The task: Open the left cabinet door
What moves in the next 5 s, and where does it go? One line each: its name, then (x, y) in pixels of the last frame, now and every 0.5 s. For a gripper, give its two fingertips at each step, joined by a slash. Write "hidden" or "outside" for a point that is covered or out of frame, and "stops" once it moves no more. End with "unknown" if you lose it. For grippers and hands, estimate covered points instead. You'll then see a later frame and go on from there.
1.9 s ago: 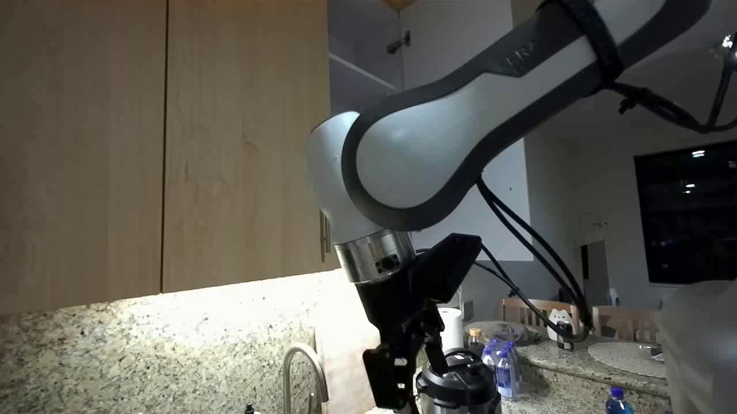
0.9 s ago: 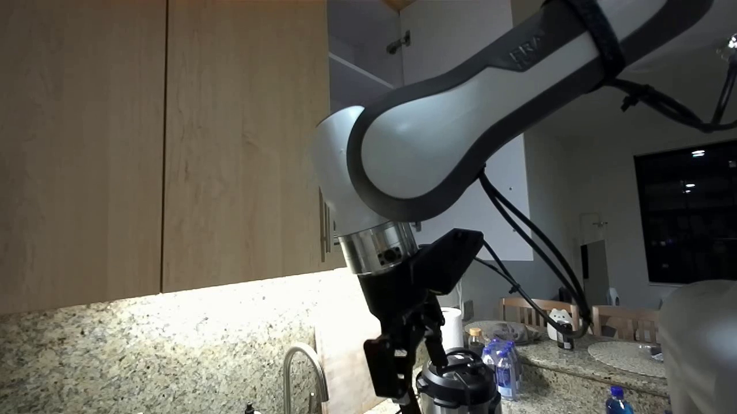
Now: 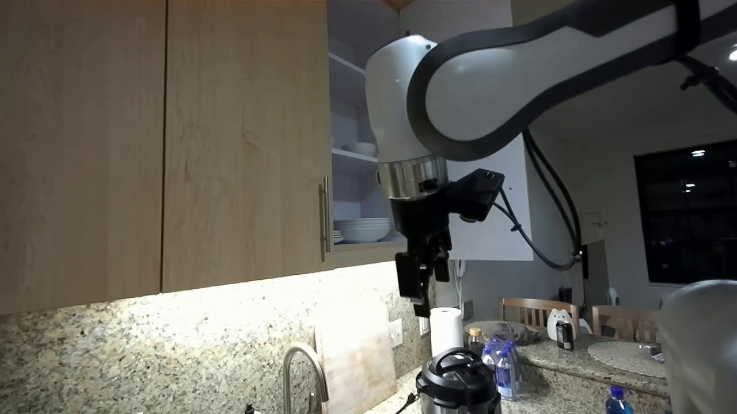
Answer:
gripper: (443, 282)/(424, 314) (434, 237)/(424, 262) (400, 211)/(400, 232) (391, 209)/(390, 230) (382, 198)/(382, 220) (378, 192)/(385, 211) (352, 187)/(365, 205) (340, 191)/(351, 206) (332, 202)/(339, 212) (337, 216)/(341, 224) (330, 209)/(334, 217)

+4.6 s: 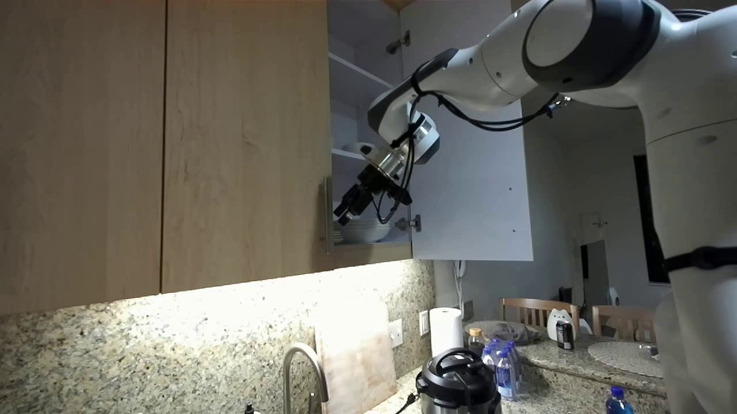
gripper: (337, 215)/(341, 223) (329, 209)/(334, 217) (328, 211)/(334, 217) (327, 211)/(334, 217) (326, 218)/(327, 223) (325, 222)/(322, 227) (322, 224)/(318, 229) (324, 224)/(320, 229) (327, 225)/(326, 231) (331, 224)/(331, 233) (335, 223)/(335, 233)

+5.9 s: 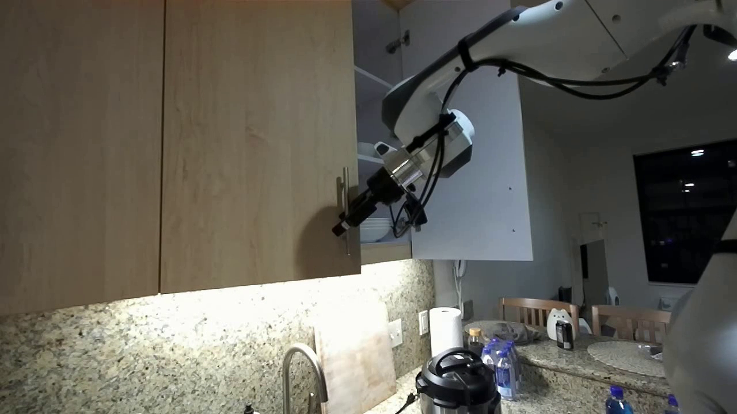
gripper: (340, 222)/(335, 233) (343, 221)/(336, 234) (345, 221)/(336, 235) (346, 226)/(332, 241) (345, 227)/(327, 242) (345, 226)/(322, 241) (345, 226)/(317, 240) (342, 224)/(310, 239) (341, 225)/(307, 238) (341, 234)/(305, 247) (340, 234)/(304, 248)

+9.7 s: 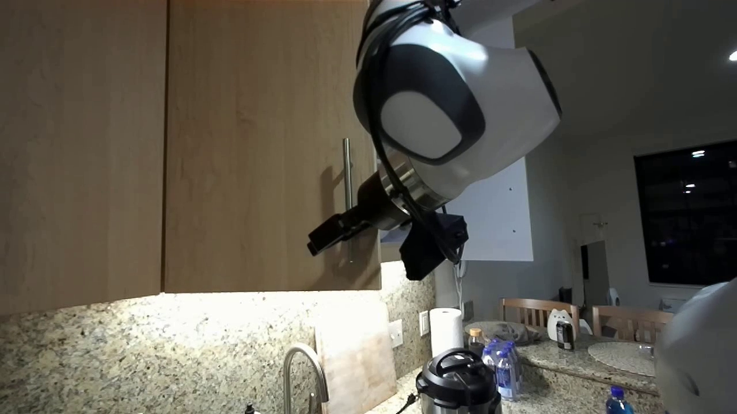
gripper: (351, 230)/(313, 247) (404, 271)/(372, 294) (468, 306)/(439, 331) (497, 281)/(465, 302) (488, 211)/(459, 232) (482, 115)/(454, 139) (447, 84)/(424, 104) (421, 105)/(400, 125) (411, 110)/(391, 131) (389, 122)/(371, 141) (387, 125)/(368, 144)

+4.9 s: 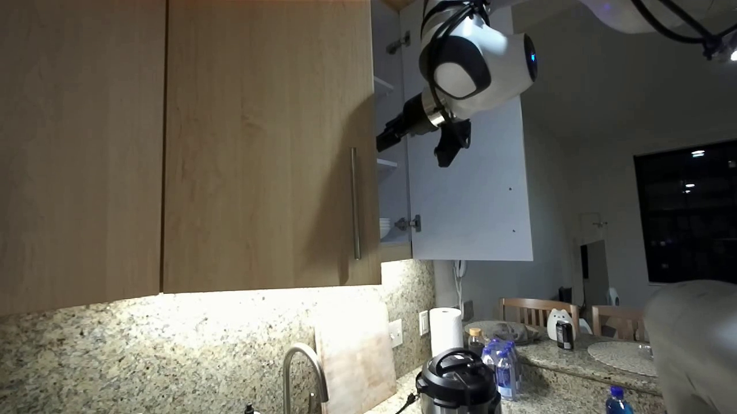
wooden cabinet door with metal bar handle: (271, 144) (270, 145) (268, 146) (263, 148) (258, 149) (253, 151) (243, 152) (233, 154) (232, 154) (244, 152) (255, 150)
gripper: (387, 127)/(369, 145) (386, 119)/(367, 139) (378, 110)/(359, 134) (357, 96)/(339, 123) (346, 86)/(326, 115) (331, 84)/(311, 116) (303, 80)/(282, 116) (275, 76)/(254, 113) (273, 91)/(252, 127) (313, 142)/(294, 170) (344, 203)/(329, 226)

